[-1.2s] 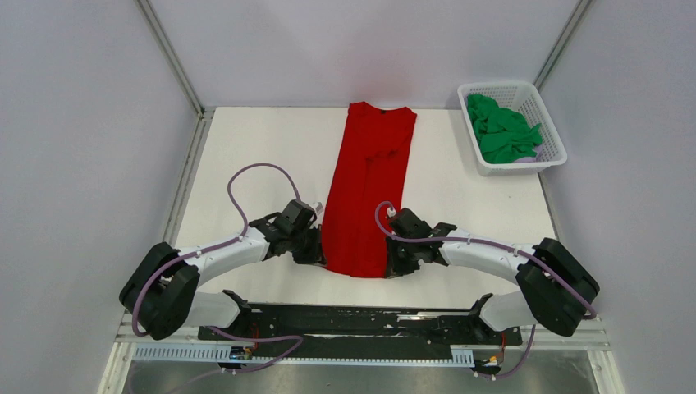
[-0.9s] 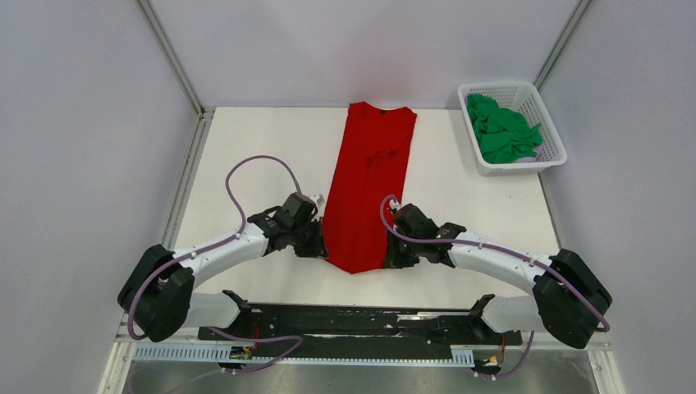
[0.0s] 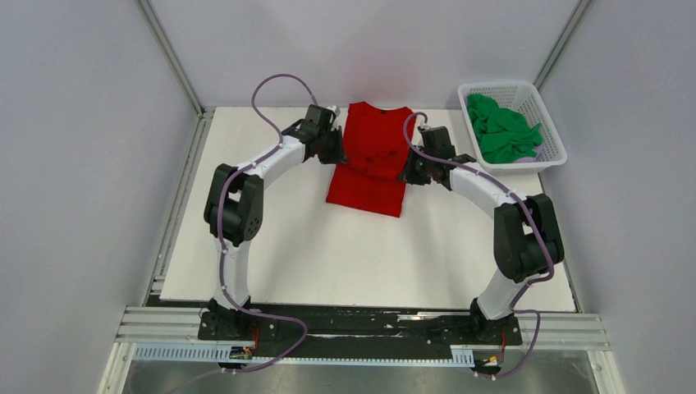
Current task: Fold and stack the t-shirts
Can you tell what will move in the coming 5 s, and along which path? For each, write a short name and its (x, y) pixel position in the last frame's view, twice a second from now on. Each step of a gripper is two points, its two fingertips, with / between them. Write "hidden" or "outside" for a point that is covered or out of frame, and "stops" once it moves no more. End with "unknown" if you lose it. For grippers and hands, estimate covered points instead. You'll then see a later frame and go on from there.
red t-shirt: (372, 159) (372, 159) (372, 159) (372, 159) (372, 159) (372, 162) (368, 177) (363, 187) (366, 176) (367, 167) (367, 162)
robot's left gripper: (347, 161)/(347, 161) (338, 161)/(353, 158) (325, 156)/(348, 150) (320, 195)/(339, 190) (330, 200)/(337, 198) (334, 201)/(334, 201) (326, 234)/(326, 234) (331, 216)/(331, 216) (331, 169)/(331, 169) (333, 138)/(333, 138) (337, 132)/(337, 132)
robot's right gripper: (399, 179)/(400, 179) (399, 165)/(403, 167) (391, 161)/(415, 168) (386, 201)/(407, 207) (387, 204)/(404, 210) (391, 210)/(397, 212) (391, 230)/(392, 230) (396, 218)/(397, 218) (401, 175)/(402, 175) (404, 147)/(405, 147) (404, 141)/(404, 141)

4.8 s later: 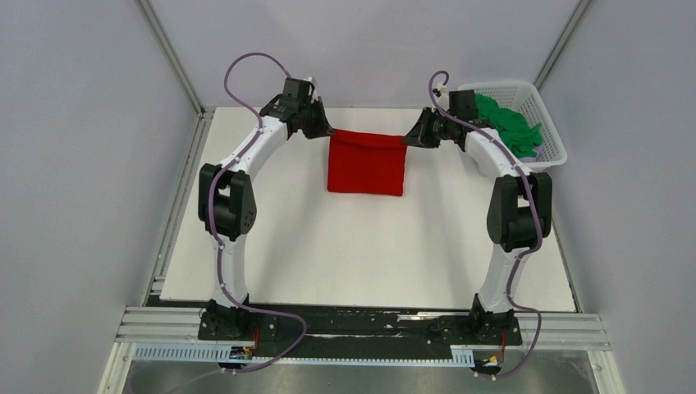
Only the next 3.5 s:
red t-shirt: (367, 162) (367, 161) (367, 161) (367, 161) (341, 155) (266, 137) (251, 131) (250, 131)
robot's left gripper: (333, 132)/(333, 132) (334, 135)/(341, 132) (318, 143)/(340, 134) (339, 154)/(345, 153) (319, 151)/(319, 151) (235, 130)/(235, 130) (210, 119)/(225, 119) (215, 111)/(243, 105)
robot's right gripper: (404, 141)/(405, 142) (402, 137)/(406, 140) (398, 143)/(419, 153) (404, 153)/(426, 163) (416, 151)/(441, 160) (423, 146)/(450, 155) (425, 146)/(452, 155) (429, 161)/(456, 172)

